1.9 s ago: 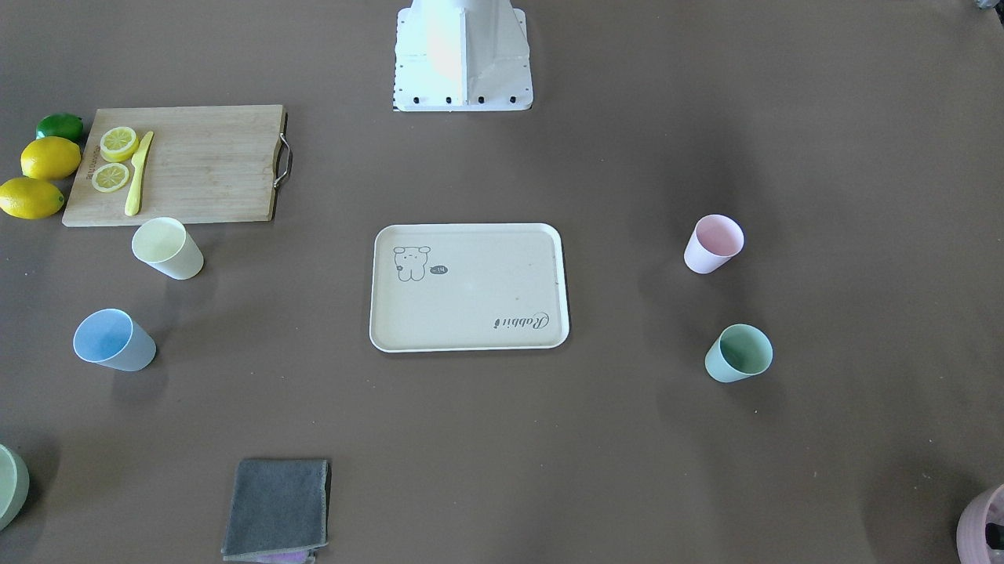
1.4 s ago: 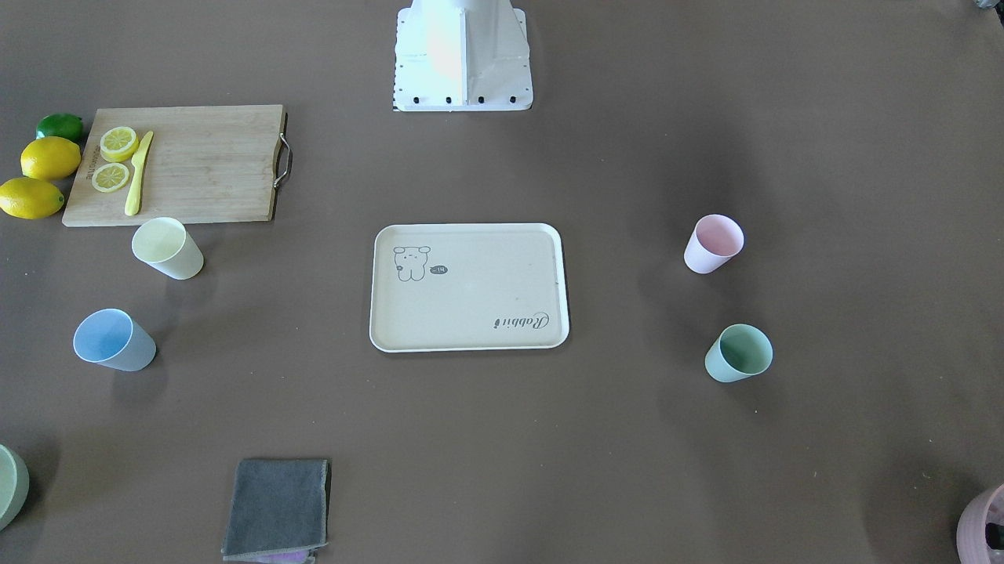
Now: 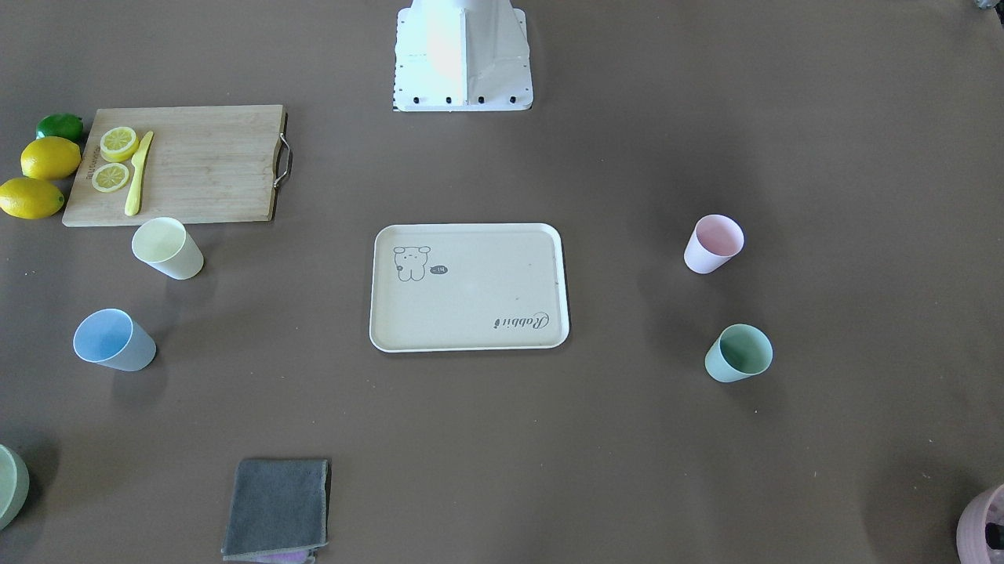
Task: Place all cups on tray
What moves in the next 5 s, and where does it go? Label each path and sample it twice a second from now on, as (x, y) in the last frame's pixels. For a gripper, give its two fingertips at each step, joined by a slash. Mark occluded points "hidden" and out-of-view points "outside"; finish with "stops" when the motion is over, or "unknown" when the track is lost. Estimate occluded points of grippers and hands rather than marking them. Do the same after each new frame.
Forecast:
pink cup: (712, 244) (712, 244) (712, 244) (712, 244) (709, 244) (690, 239) (672, 235) (635, 235) (591, 236) (547, 238) (535, 238)
robot's left gripper: outside outside outside/(942, 263) (832, 263)/(781, 252) (772, 258)/(725, 248) (738, 251)/(724, 248) (706, 241)/(705, 240) (614, 238)/(612, 238) (567, 243)/(566, 243) (556, 238)/(554, 238) (577, 233)/(539, 226)

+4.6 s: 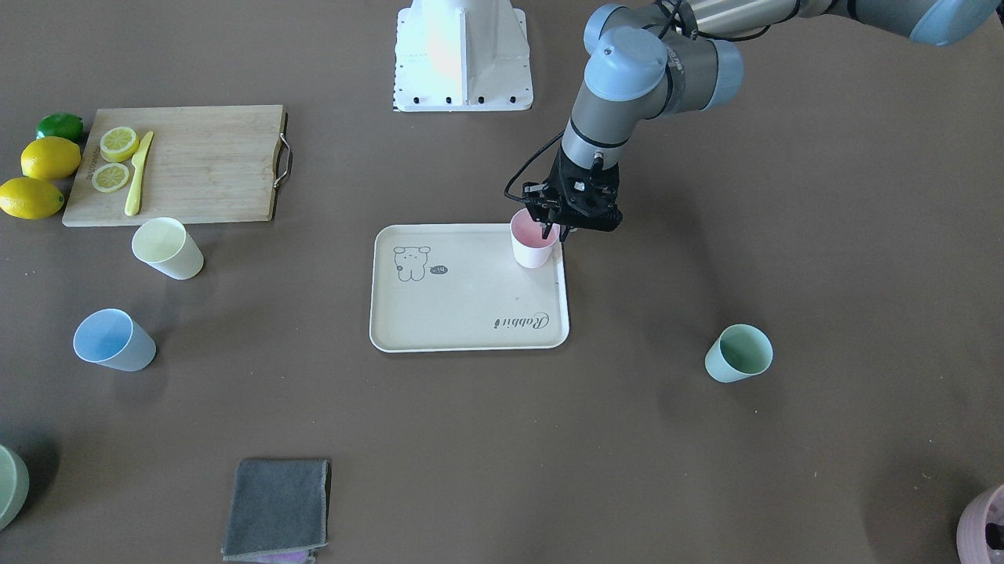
blue cup: (113, 340) (113, 340) (113, 340) (119, 340) (130, 339) (141, 339) (199, 334) (297, 327) (354, 316) (389, 304) (398, 301)
robot's left gripper: (557, 236)/(550, 235) (605, 237)/(548, 226) (678, 258)/(618, 243) (685, 260)/(625, 245) (687, 261)/(627, 247) (687, 262)/(627, 248) (713, 267)/(652, 254) (814, 287)/(749, 271) (846, 298)/(780, 282) (847, 298)/(781, 282) (847, 315)/(782, 300)
robot's right gripper: outside outside (36, 328)/outside (86, 332)/(27, 333) (101, 336)/(65, 338) (108, 336)/(106, 336) (162, 345)/(160, 345) (270, 333)/(268, 333) (362, 306)/(359, 306) (400, 304)/(357, 296) (371, 322)/(312, 311)

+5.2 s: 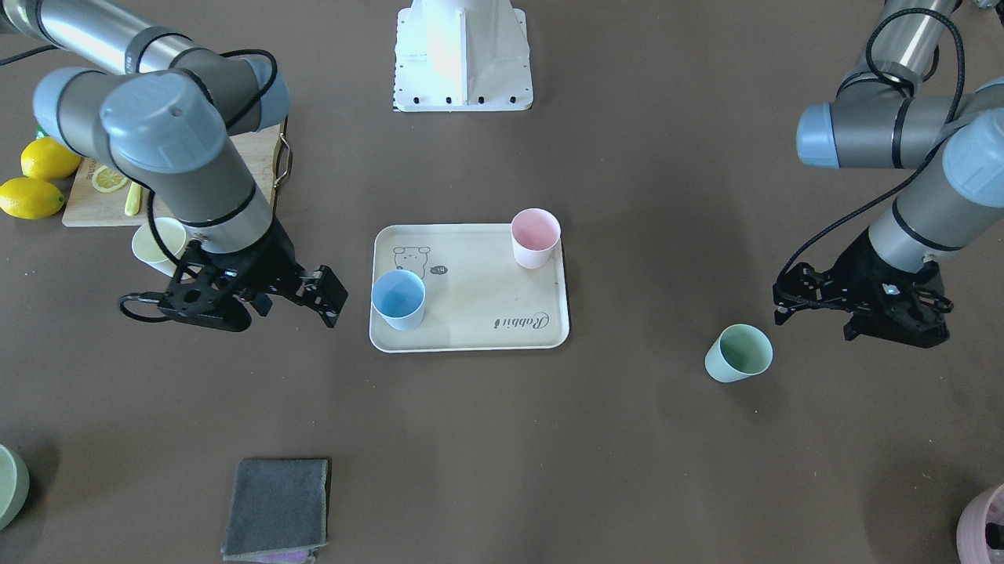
green cup: (739, 352) (739, 352) (737, 352) (691, 340) (609, 317) (551, 301) (542, 301) stops
pale yellow cup: (166, 248) (166, 248) (166, 248) (166, 248) (166, 248) (166, 248) (166, 248) (166, 248) (166, 248) (173, 249) (197, 253)
robot's left gripper: (843, 334)/(779, 319) (816, 356)/(758, 341) (786, 360)/(747, 350) (737, 348)/(735, 348) (642, 322)/(640, 322) (570, 302)/(569, 302) (565, 303)/(559, 301) (632, 293)/(575, 280) (682, 299)/(619, 283) stops
robot's right gripper: (332, 320)/(270, 310) (213, 282)/(143, 277) (144, 272)/(72, 271) (65, 263)/outside (28, 260)/outside (23, 266)/outside (32, 266)/outside (76, 265)/(9, 265) (142, 254)/(84, 254) (162, 243)/(108, 245) (169, 251)/(150, 252)

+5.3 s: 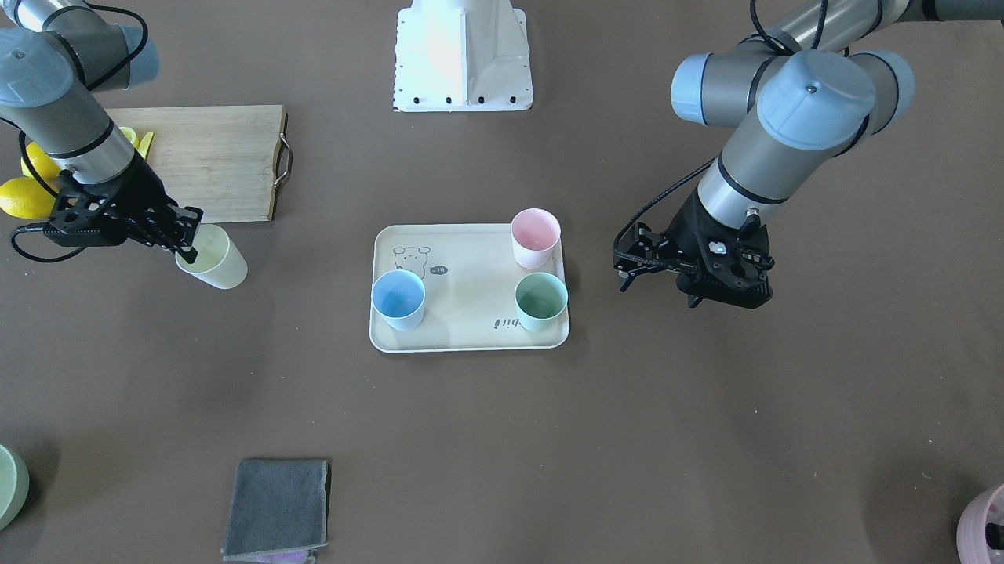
pale yellow cup: (212, 255) (296, 244) (380, 232) (396, 235) stops
robot's left gripper: (688, 302)/(625, 286) (739, 319)/(674, 303) (840, 357)/(770, 340) (868, 364)/(797, 347) (889, 363)/(817, 347) outside/(956, 340) outside outside outside outside outside
robot's right gripper: (194, 259)/(192, 259) (294, 243)/(292, 243) (368, 227)/(366, 227) (385, 235)/(377, 233) (388, 243)/(335, 236) (249, 283)/(178, 280) (4, 294)/outside outside outside outside outside

